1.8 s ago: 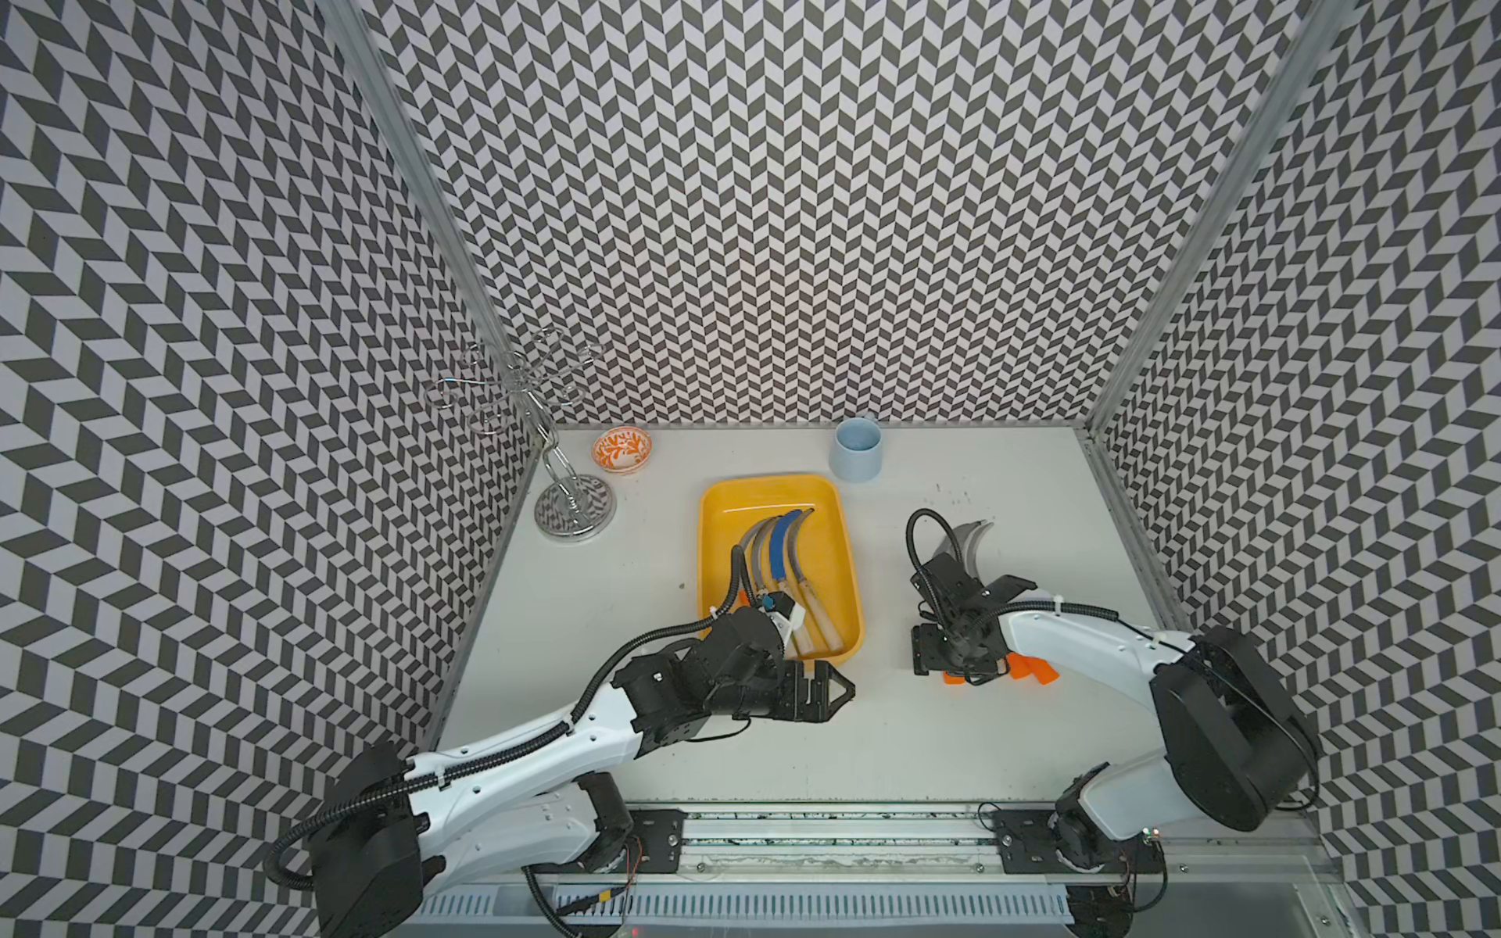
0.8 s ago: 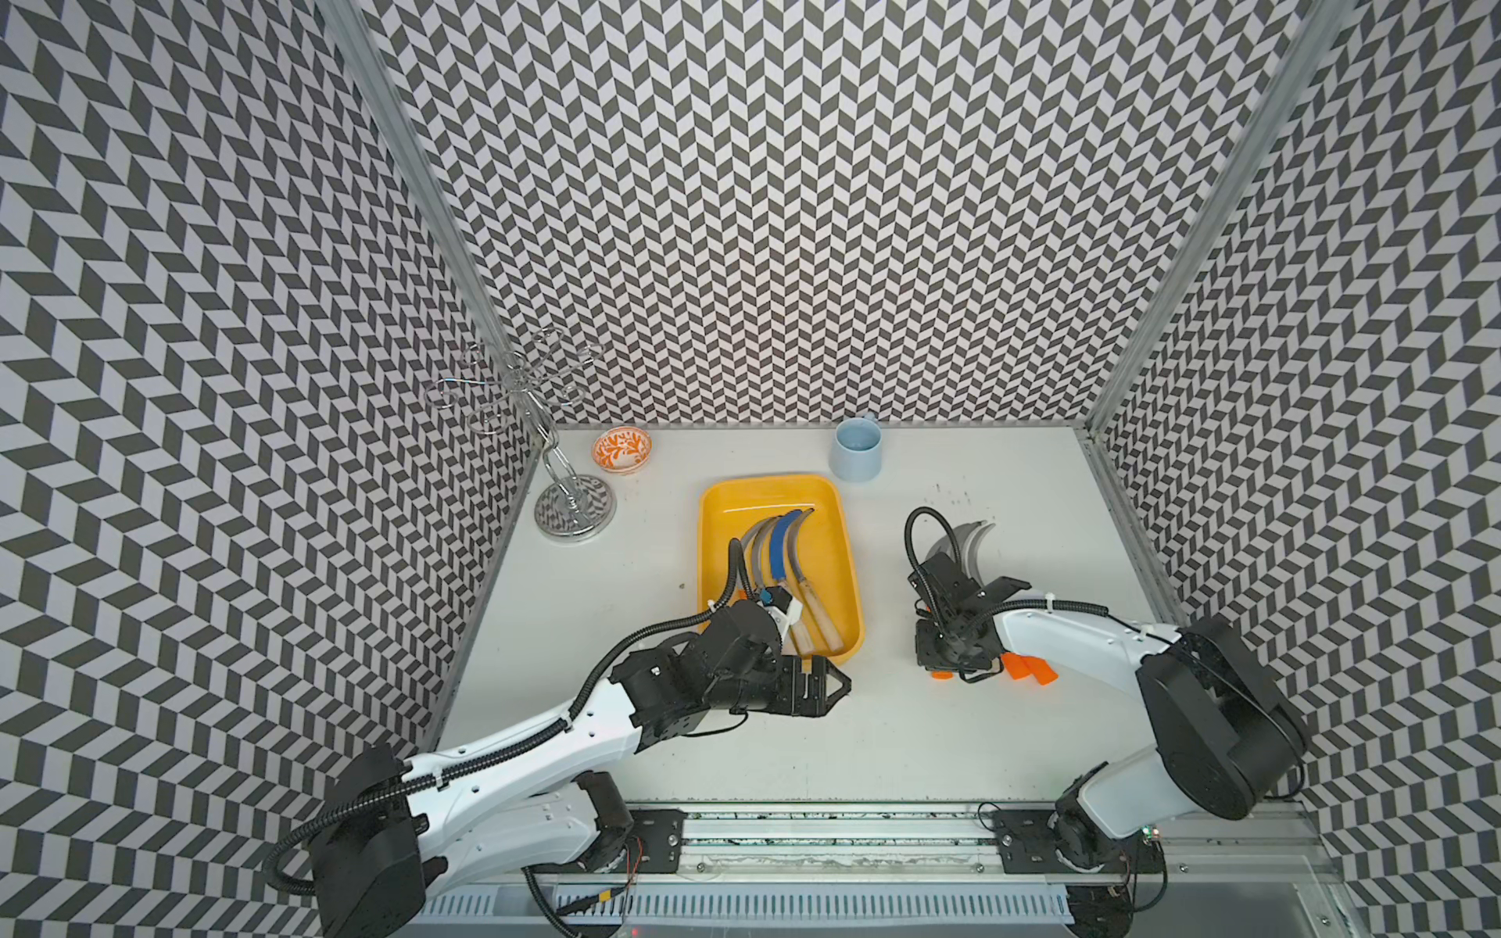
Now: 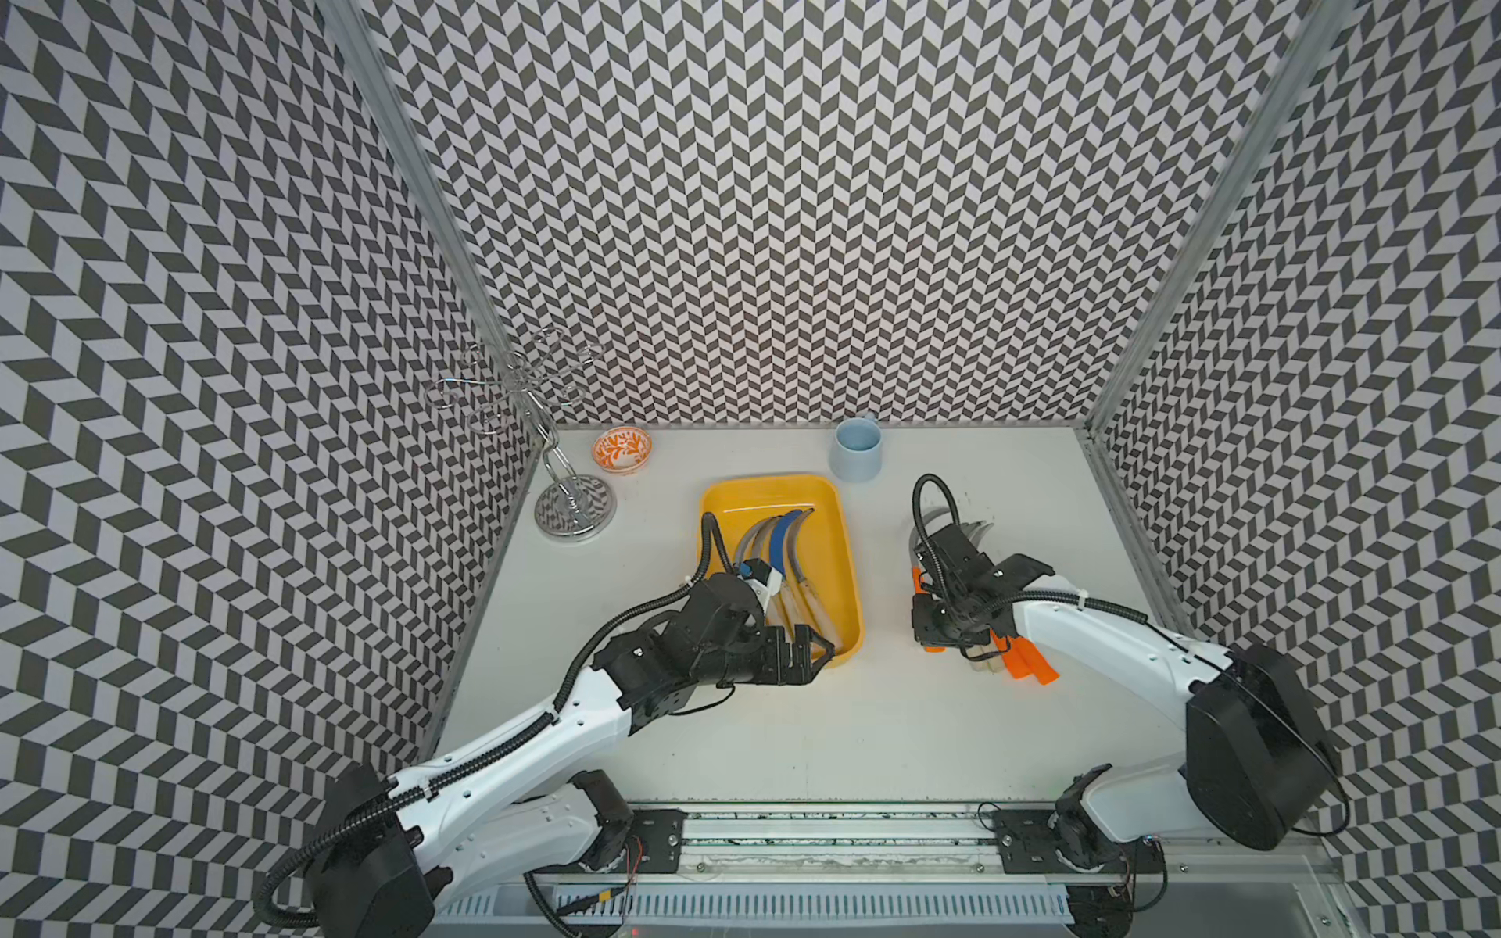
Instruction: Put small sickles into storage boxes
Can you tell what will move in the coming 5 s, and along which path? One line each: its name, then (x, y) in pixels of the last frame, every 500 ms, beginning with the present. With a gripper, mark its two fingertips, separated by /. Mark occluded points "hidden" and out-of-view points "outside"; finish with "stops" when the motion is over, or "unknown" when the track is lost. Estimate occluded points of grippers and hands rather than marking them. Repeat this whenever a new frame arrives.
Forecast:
orange-handled sickle: (931, 577) (922, 563) (904, 550) (857, 548) (829, 558) (819, 561) (812, 560) (805, 565) (815, 565) (822, 573) (823, 575)
robot's left gripper: (779, 652)/(832, 651) (773, 641)/(826, 640) (758, 624)/(810, 621) (731, 611)/(782, 604) (713, 622)/(763, 612) stops
robot's right gripper: (919, 632)/(935, 633) (914, 617)/(930, 618) (898, 606)/(915, 607) (853, 602)/(870, 601) (833, 624)/(848, 621) (819, 614)/(834, 610) (825, 616)/(839, 611) (810, 622)/(824, 618) (821, 621)/(836, 617) (820, 618)/(845, 610) (810, 604)/(855, 592)

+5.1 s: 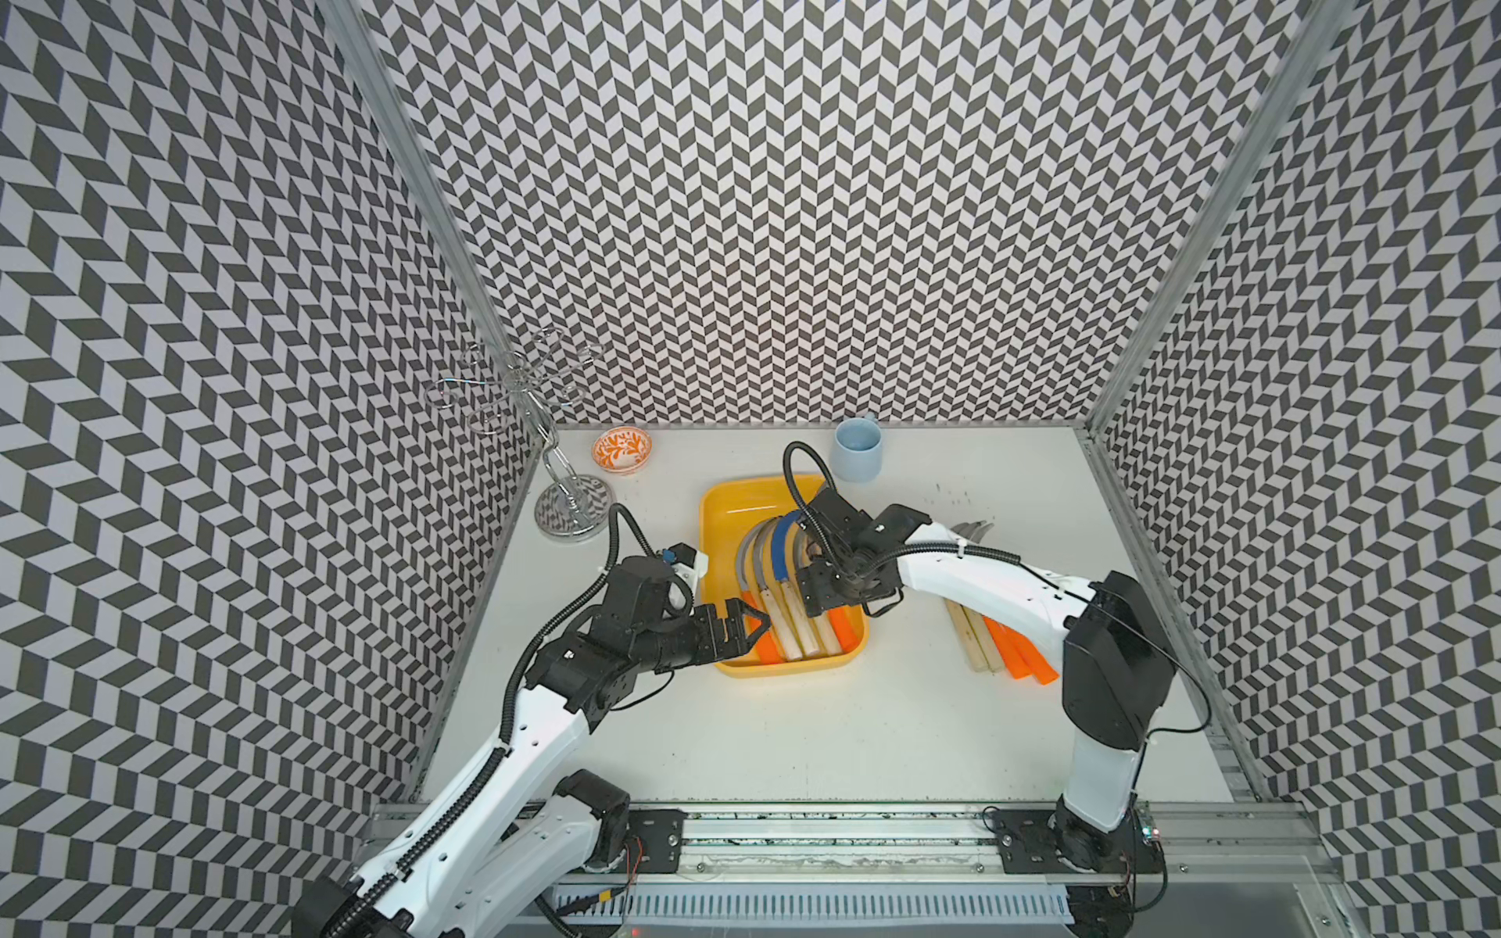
wooden-handled sickle: (959, 596) (959, 596) (959, 596) (959, 596) (959, 594) (957, 589) (954, 584) (947, 580) (943, 574) (941, 563) (917, 554)
robot's left gripper: (720, 634)/(768, 622) (747, 638)/(794, 628) (785, 650)/(835, 646) (793, 654)/(843, 652) (792, 654)/(842, 652) (791, 654)/(842, 654) (792, 656)/(843, 656) (792, 656)/(843, 656) (784, 647)/(835, 646) (764, 624)/(815, 620) (747, 619)/(798, 614)
robot's right gripper: (809, 600)/(860, 588) (849, 589)/(908, 583) (902, 629)/(963, 629) (923, 646)/(981, 651) (925, 641)/(973, 645) (925, 624)/(969, 627) (926, 623)/(969, 624) (931, 628)/(955, 628) (934, 623)/(945, 624) (929, 609)/(941, 609) (905, 603)/(917, 602)

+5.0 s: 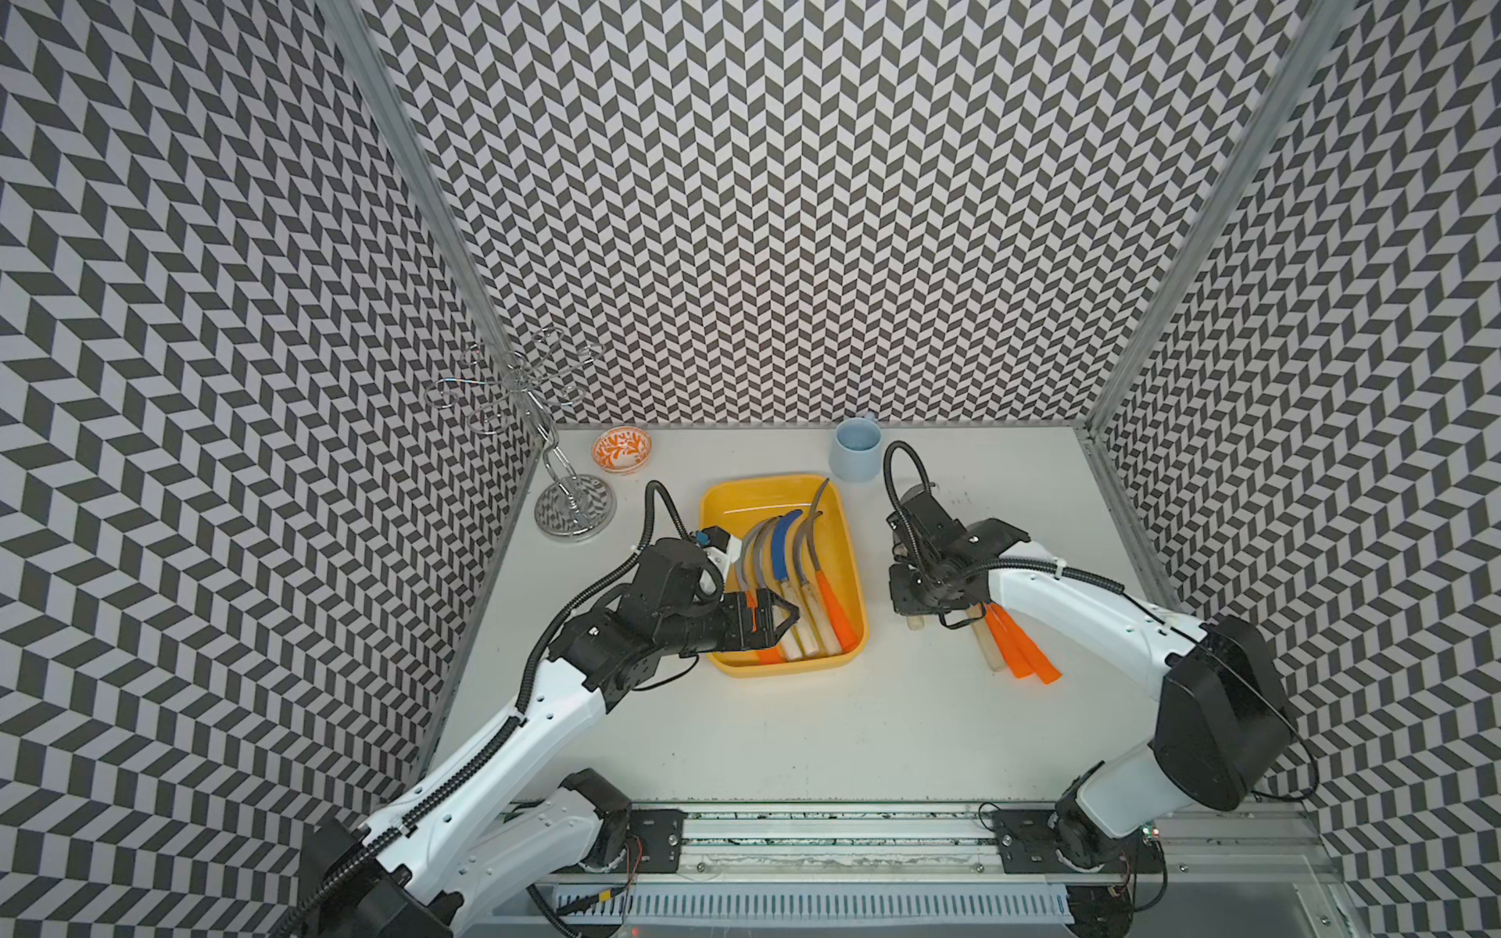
wooden-handled sickle: (915, 553) (864, 547) (802, 557) (763, 577) (746, 586) (736, 591) stops
robot's left gripper: (746, 619)/(796, 614) (723, 629)/(773, 621) (707, 656)/(756, 644) (691, 675)/(740, 660) (681, 686)/(731, 670) (681, 684)/(734, 669) (693, 663)/(747, 652) stops
robot's right gripper: (901, 601)/(914, 601) (854, 590)/(866, 589) (798, 610)/(810, 608) (757, 629)/(769, 626) (729, 635)/(740, 633) (720, 632)/(751, 626) (784, 561)/(815, 560) (802, 521)/(825, 520) (799, 525)/(807, 525) (802, 530)/(807, 530) (804, 555)/(815, 553)

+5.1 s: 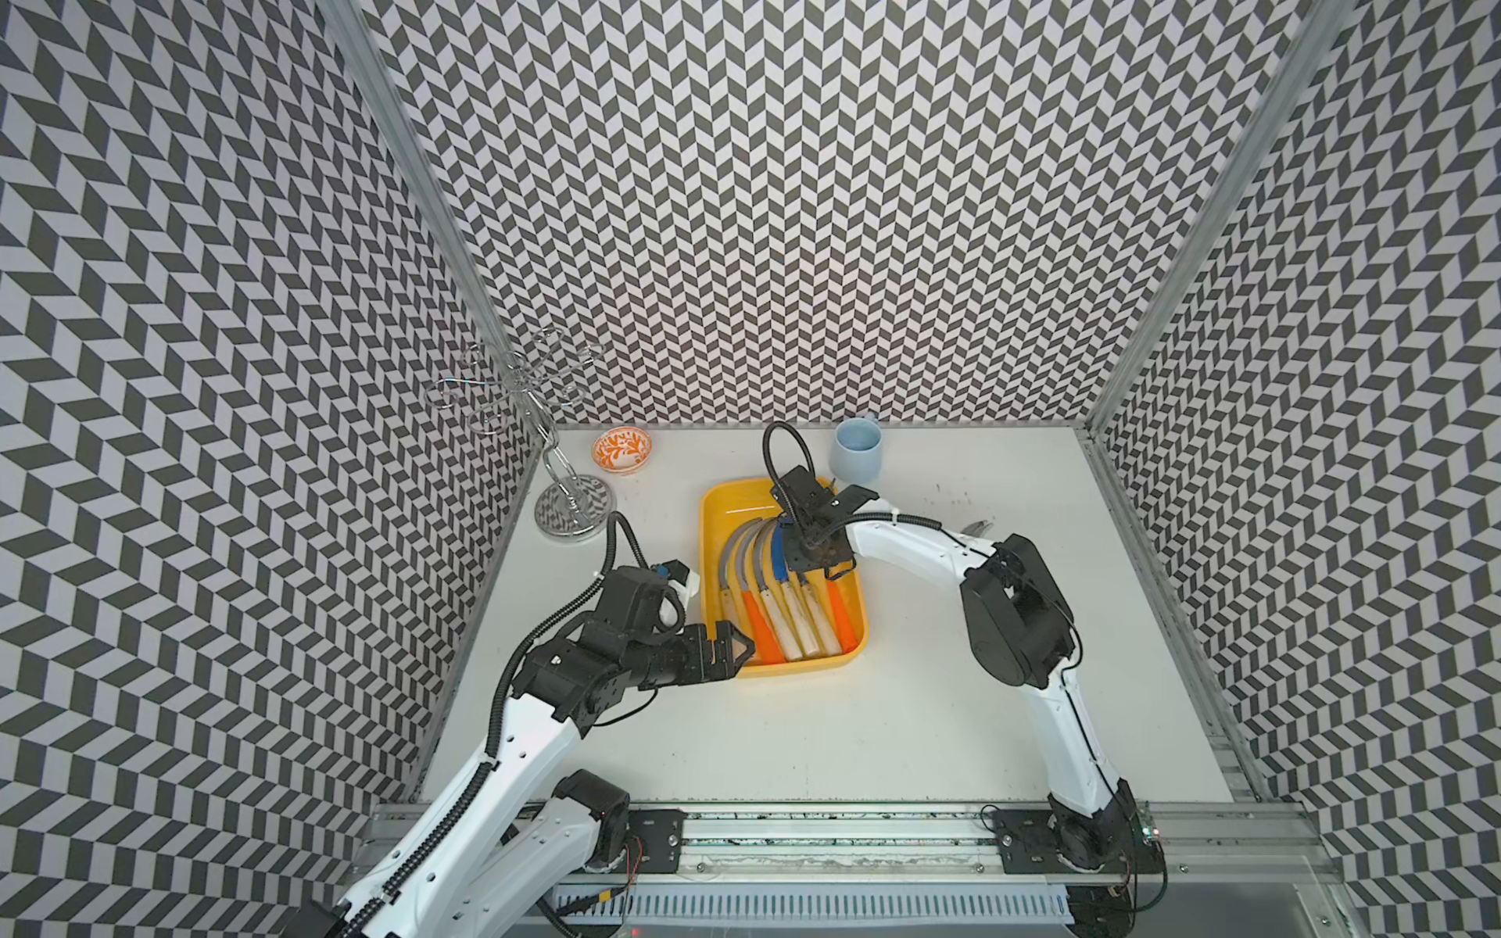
robot's left gripper: (699, 656)/(752, 648) (703, 655)/(755, 646) (702, 654)/(755, 646) (702, 654)/(755, 646) (704, 651)/(757, 642) (717, 626)/(768, 618) (761, 629)/(810, 624) (805, 644)/(855, 645) (810, 661)/(860, 663) stops
robot's right gripper: (804, 556)/(815, 554) (815, 562)/(831, 558) (809, 569)/(824, 566) (804, 575)/(815, 573) (803, 583)/(815, 581) (824, 522)/(840, 521) (865, 537)/(907, 535) (908, 594)/(966, 597) (936, 623)/(995, 634) (940, 625)/(977, 633) (953, 624)/(965, 626)

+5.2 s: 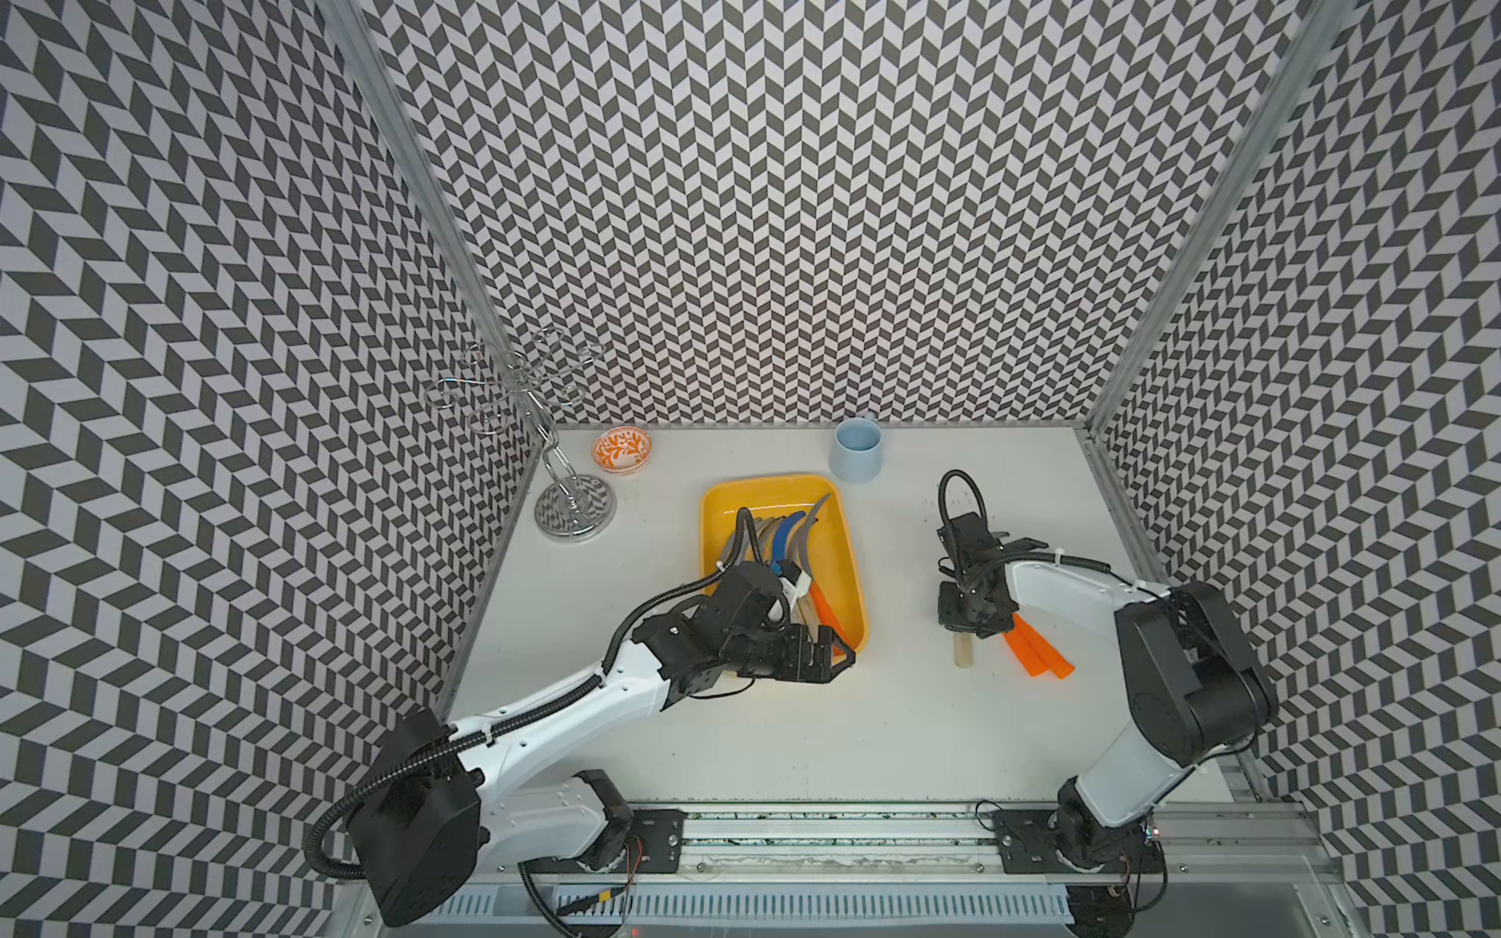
wooden-handled sickle: (964, 591) (955, 551) (905, 530) (851, 541) (818, 555) stops
robot's left gripper: (801, 656)/(852, 658) (786, 615)/(837, 613) (757, 603)/(808, 599) (725, 617)/(775, 609) (710, 636)/(760, 626) (709, 643)/(759, 631) (710, 645)/(760, 633) (717, 638)/(765, 626) (740, 634)/(787, 623) (786, 650)/(834, 645) (808, 670)/(857, 669)
robot's right gripper: (955, 623)/(967, 625) (948, 577)/(960, 578) (896, 558)/(908, 557) (838, 559)/(850, 557) (811, 591)/(822, 588) (819, 598)/(830, 594) (820, 593)/(843, 585) (802, 562)/(856, 547) (848, 551)/(906, 543) (905, 584)/(965, 585) (958, 614)/(1020, 624)

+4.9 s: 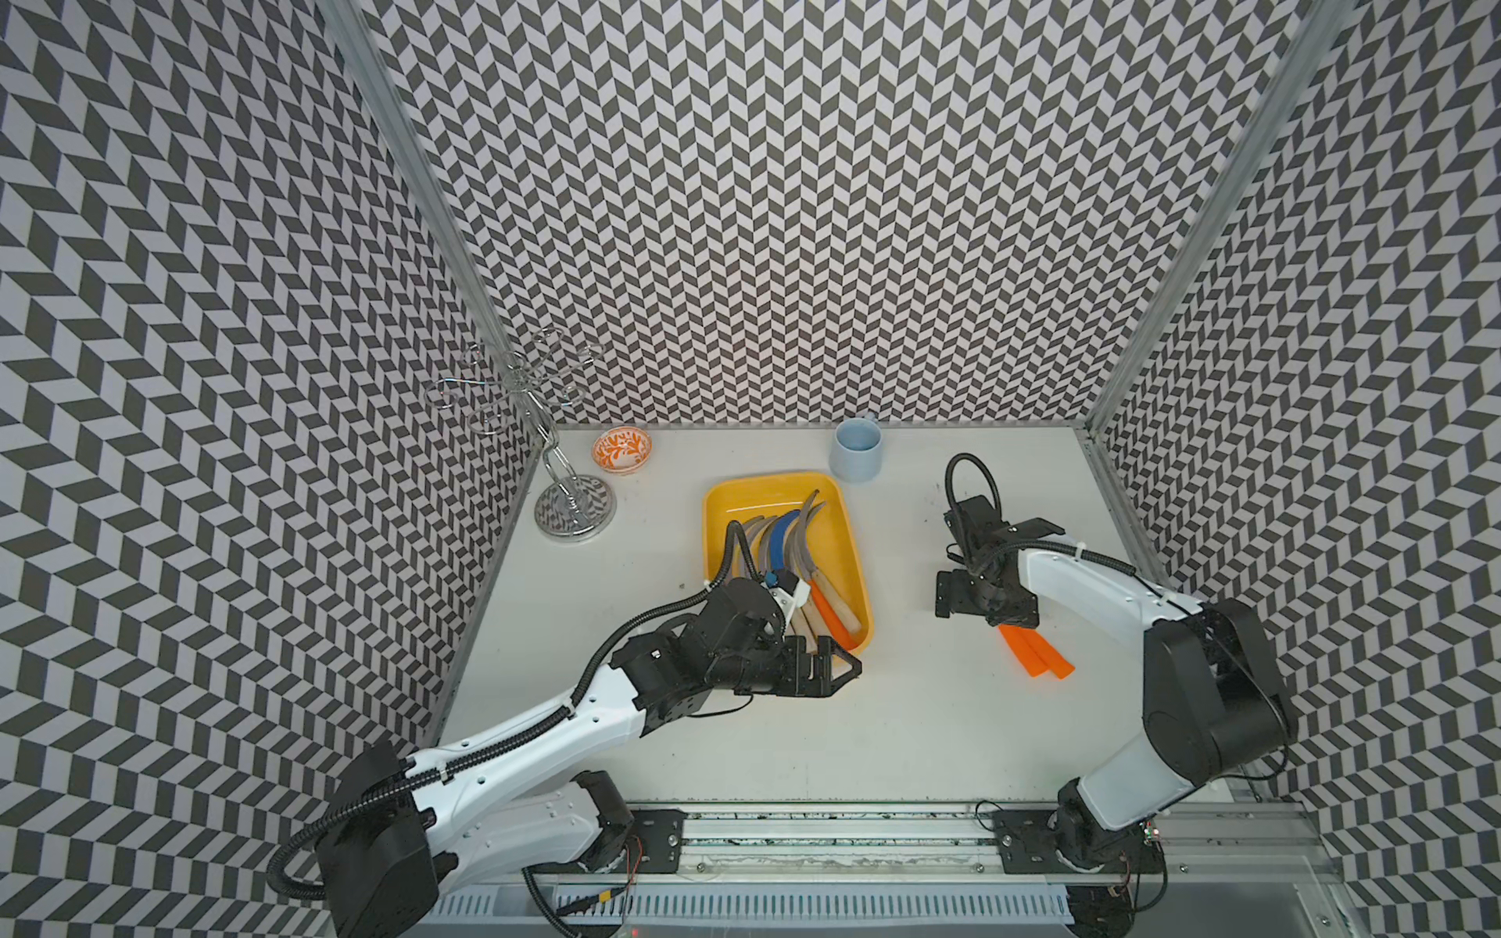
orange-handled sickle: (997, 605) (997, 605) (997, 605) (997, 605) (997, 605) (990, 607) (968, 605) (962, 603) (962, 595) (937, 589) (919, 586)
robot's left gripper: (809, 668)/(859, 667) (806, 670)/(856, 670) (804, 670)/(855, 670) (803, 669)/(853, 669) (801, 671)/(851, 670) (800, 671)/(851, 670) (800, 672)/(850, 672) (800, 672)/(850, 673) (796, 665)/(847, 666) (783, 645)/(834, 644) (778, 643)/(829, 641)
robot's right gripper: (948, 610)/(1009, 618) (974, 624)/(1036, 638) (972, 624)/(1032, 638) (972, 608)/(1033, 622) (968, 621)/(1029, 637) (955, 631)/(1014, 647) (926, 645)/(976, 653) (943, 652)/(961, 655) (948, 649)/(964, 651) (954, 618)/(958, 618) (936, 615)/(964, 615)

